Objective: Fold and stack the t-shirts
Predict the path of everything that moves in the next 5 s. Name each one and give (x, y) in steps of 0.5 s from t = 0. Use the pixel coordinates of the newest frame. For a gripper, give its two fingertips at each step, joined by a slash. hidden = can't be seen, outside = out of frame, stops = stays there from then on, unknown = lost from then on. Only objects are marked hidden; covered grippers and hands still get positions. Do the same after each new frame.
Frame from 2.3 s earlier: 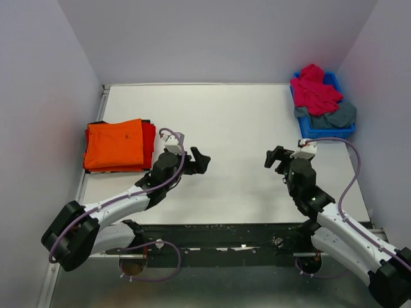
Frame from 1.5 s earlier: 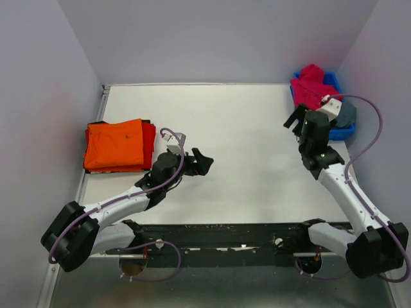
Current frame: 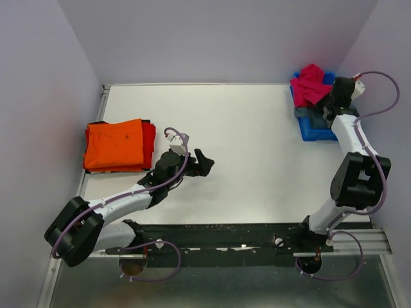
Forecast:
crimson t-shirt: (313, 88) (279, 110) (245, 132) (238, 143) (239, 145) (239, 146) (239, 146) (238, 146) (237, 146) (233, 143) (230, 140)
robot's left gripper: (197, 159)/(213, 161) (195, 158)/(211, 160) (192, 156)/(209, 158) (201, 158)/(217, 160) (212, 146)/(229, 147) (219, 134)/(232, 135) (225, 129)/(232, 129) (221, 128)/(221, 128) (204, 108)/(204, 108) (164, 74)/(164, 74) (170, 133)/(170, 133)
robot's right gripper: (321, 105)/(321, 105) (296, 48)/(296, 48) (270, 103)/(270, 103) (264, 170)/(264, 170) (249, 186)/(249, 186) (256, 180)/(256, 180) (257, 183)/(257, 183) (258, 184)/(258, 184) (260, 177)/(260, 177) (294, 96)/(294, 96) (291, 167)/(298, 174)

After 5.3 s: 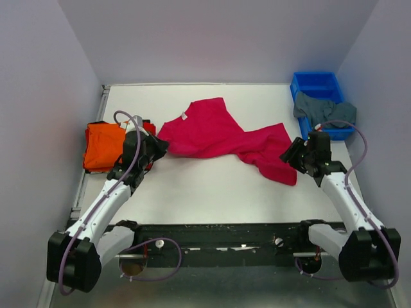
crimson t-shirt: (227, 139) (227, 139) (226, 139) (228, 138) (236, 134) (243, 129) (244, 115) (235, 101) (225, 131) (228, 105) (223, 70)
robot's left gripper: (168, 143)/(168, 143) (163, 150)/(163, 150) (164, 153)/(164, 153) (165, 153)/(165, 153) (165, 153)/(165, 153) (166, 132)/(166, 132) (156, 51)/(156, 51) (106, 28)/(106, 28) (129, 2)/(129, 2) outside (164, 66)/(164, 66)
robot's right gripper: (280, 157)/(289, 163) (280, 122)/(289, 127) (277, 121)/(286, 125) (277, 123)/(286, 126) (282, 128)/(282, 128) (290, 113)/(290, 113) (318, 54)/(318, 54) (354, 77)/(354, 77) (349, 60)/(349, 60) (330, 33)/(330, 33) (303, 93)/(303, 93)

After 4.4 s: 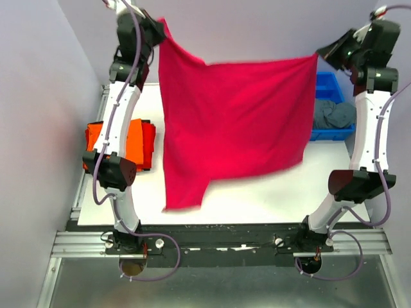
crimson t-shirt: (230, 117) (222, 56) (229, 123) (230, 131) (230, 132) (231, 128) (231, 125) stops
robot's left gripper: (158, 21)/(158, 21) (154, 25)/(154, 25) (175, 129)/(175, 129) (169, 152)/(169, 152) (173, 129)/(173, 129) (173, 108)/(173, 108) (178, 103)/(178, 103) (179, 93)/(179, 93) (181, 93)/(181, 93) (174, 96)/(186, 90) (168, 109)/(180, 102)
robot's right gripper: (319, 50)/(319, 50) (315, 66)/(315, 66) (291, 146)/(291, 146) (306, 164)/(306, 164) (299, 155)/(299, 155) (301, 139)/(301, 139) (300, 135)/(300, 135) (301, 130)/(301, 130) (300, 129)/(300, 129) (298, 132)/(303, 138) (296, 153)/(299, 158)

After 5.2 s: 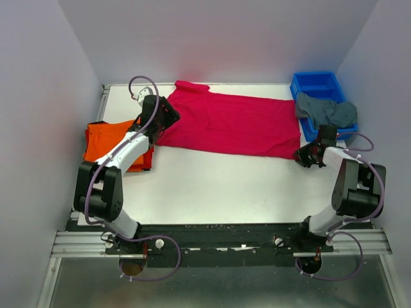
crimson t-shirt: (229, 123) (233, 124) (236, 127) (238, 129) (238, 129) (238, 129) (238, 129) (235, 129) (228, 144) (227, 153) (231, 143)
robot's left gripper: (167, 121)/(178, 113) (164, 134)/(174, 124) (162, 151)/(169, 144) (163, 152)/(169, 146) (160, 146)/(160, 146) (162, 150)/(167, 145) (169, 147)/(170, 146) (166, 124)/(166, 124) (156, 159)/(156, 159) (159, 161)/(159, 161) (160, 175)/(160, 175)
robot's right gripper: (295, 155)/(297, 160) (305, 156)/(305, 156) (310, 165)/(310, 165) (310, 165)/(310, 165) (311, 165)/(311, 165) (312, 164)/(312, 164) (312, 164)/(312, 164) (319, 142)/(319, 142) (311, 173)/(311, 173) (315, 170)/(315, 170) (315, 175)/(315, 175)

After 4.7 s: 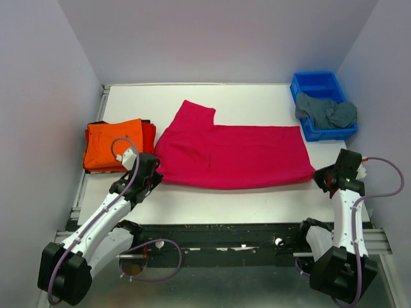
crimson t-shirt: (227, 153) (232, 139) (227, 167) (229, 171) (230, 172) (230, 172) (230, 172) (230, 172) (229, 171) (227, 168) (224, 164)
robot's left gripper: (160, 175)/(160, 175) (157, 130)/(157, 130) (155, 187)/(155, 187) (156, 198)/(161, 193) (146, 155)/(164, 144) (159, 125)/(174, 119) (168, 117)/(180, 112) (179, 120)/(185, 117) (181, 116)/(181, 116) (170, 110)/(170, 110) (166, 103)/(166, 103)
robot's right gripper: (315, 177)/(315, 177) (332, 139)/(332, 139) (312, 184)/(312, 184) (310, 178)/(316, 192) (309, 144)/(318, 157) (293, 136)/(303, 144) (292, 132)/(302, 140) (291, 132)/(301, 139) (290, 136)/(300, 144) (291, 130)/(301, 137) (290, 126)/(299, 131)

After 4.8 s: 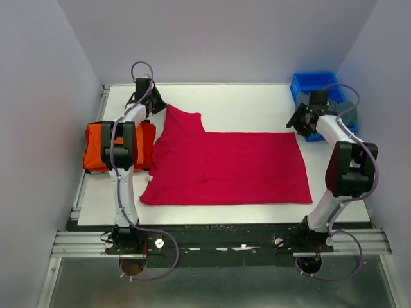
crimson t-shirt: (224, 164) (224, 163) (223, 163) (223, 162) (224, 161) (226, 156) (226, 151) (228, 153) (229, 155) (230, 158) (229, 161)
robot's left gripper: (166, 106)/(166, 106) (166, 103)/(166, 103) (166, 104)/(166, 104) (167, 104)/(167, 104) (173, 103)/(173, 103) (174, 88)/(174, 88) (179, 92)/(179, 92) (175, 97)/(175, 97) (175, 108)/(175, 108) (167, 122)/(167, 122) (166, 126)/(166, 126)
robot's right gripper: (289, 127)/(298, 133) (289, 127)/(297, 132) (289, 128)/(294, 130) (289, 131)/(290, 131) (293, 129)/(293, 129) (297, 119)/(297, 119) (299, 126)/(299, 126) (305, 125)/(305, 125) (306, 128)/(306, 128) (306, 134)/(306, 134) (306, 136)/(306, 136)

